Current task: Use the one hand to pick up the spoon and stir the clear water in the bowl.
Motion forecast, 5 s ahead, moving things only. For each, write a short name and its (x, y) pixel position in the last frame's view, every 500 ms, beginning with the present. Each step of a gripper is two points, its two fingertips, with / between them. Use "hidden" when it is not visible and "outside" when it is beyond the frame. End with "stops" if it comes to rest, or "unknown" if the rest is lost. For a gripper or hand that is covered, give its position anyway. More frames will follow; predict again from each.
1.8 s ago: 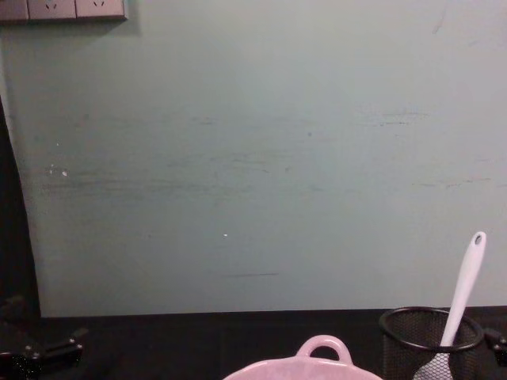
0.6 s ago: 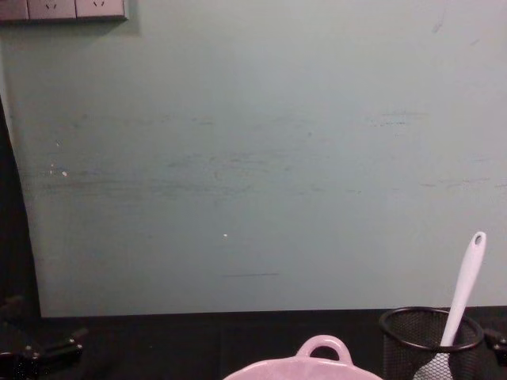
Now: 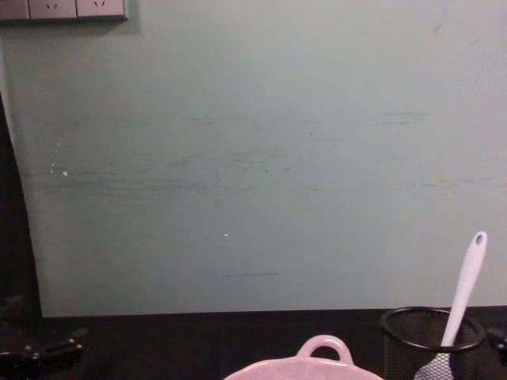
white spatula spoon: (450, 331) (450, 331) (450, 331) (450, 331) (450, 331) (449, 319) (443, 275) (438, 235) (437, 219) (432, 221) (388, 234)
robot's right gripper: (498, 337)/outside outside (470, 254)/outside (450, 240)/(480, 279) (451, 240)/(476, 271) (458, 251)/(469, 264) (460, 217)/(465, 220) (440, 139)/(445, 139) (436, 132)/(442, 132) (437, 133)/(442, 132) (381, 142)/(387, 142)

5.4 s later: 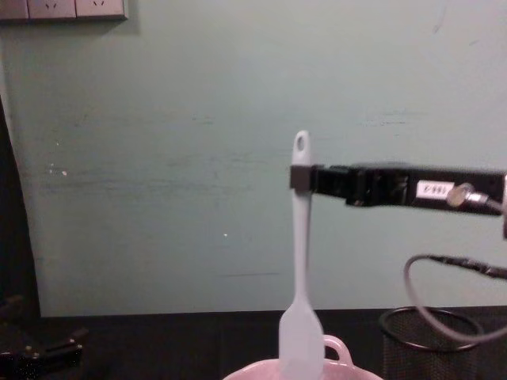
white spatula spoon: (301, 268) (281, 312) (274, 329) (291, 327) (329, 328) (280, 343) (265, 326) (320, 313) (296, 330) (263, 336) (283, 319)
robot's right gripper: (294, 180)/(300, 178) (274, 238)/(280, 235) (257, 260)/(264, 257) (299, 249)/(305, 247) (323, 259)/(329, 255) (271, 272)/(277, 268) (254, 254)/(261, 251) (318, 240)/(324, 238) (308, 255)/(315, 252) (238, 267)/(245, 264) (273, 248)/(280, 246)

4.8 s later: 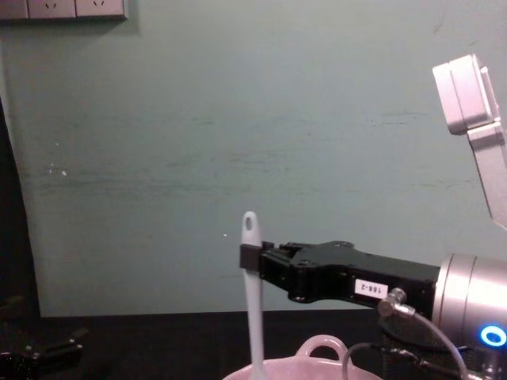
white spatula spoon: (256, 325) (323, 310) (323, 321) (260, 346) (265, 326) (313, 320) (296, 340) (265, 335) (296, 319) (315, 318) (282, 330)
robot's right gripper: (246, 255)/(252, 252) (315, 236)/(322, 234) (313, 250)/(320, 247) (248, 275)/(256, 271) (255, 255)/(262, 253) (312, 244)/(318, 242) (281, 272)/(288, 269) (243, 263)/(251, 260) (270, 251)/(277, 249) (313, 241)/(319, 238) (252, 270)/(259, 268)

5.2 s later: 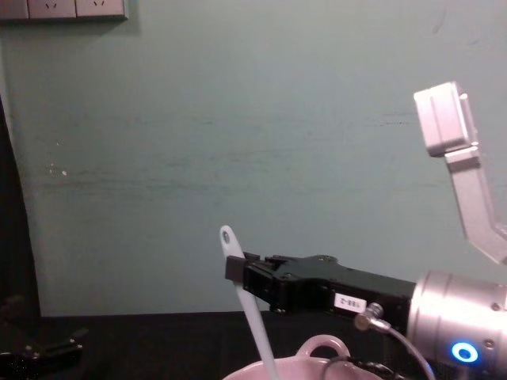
white spatula spoon: (259, 335) (265, 332) (271, 329) (276, 326) (284, 318) (291, 310) (293, 295) (294, 279) (295, 264) (333, 256) (380, 250)
robot's right gripper: (231, 265)/(238, 262) (221, 245)/(227, 243) (279, 236)/(285, 234) (250, 256)/(257, 253) (210, 250)/(217, 248) (260, 233)/(267, 231) (273, 241)/(279, 239) (221, 246)/(228, 244) (262, 182)/(269, 182) (351, 114)/(358, 114) (410, 120)/(415, 121)

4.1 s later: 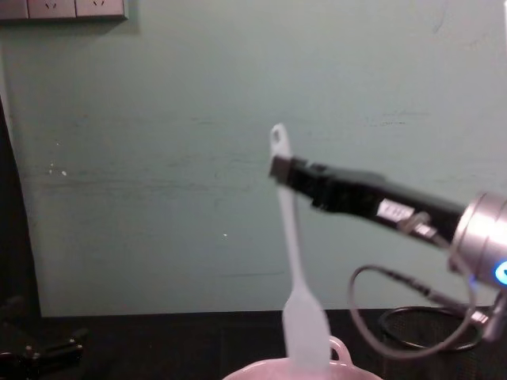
white spatula spoon: (295, 260) (342, 255) (390, 249) (427, 250) (425, 278) (423, 303) (420, 314) (418, 322) stops
robot's right gripper: (279, 162)/(287, 162) (369, 105)/(375, 105) (416, 131)/(421, 132) (422, 165)/(426, 167) (416, 198)/(419, 200) (414, 222)/(418, 224) (413, 236)/(417, 239) (408, 243)/(420, 253) (413, 252)/(440, 271) (457, 255)/(502, 260) (502, 269)/outside

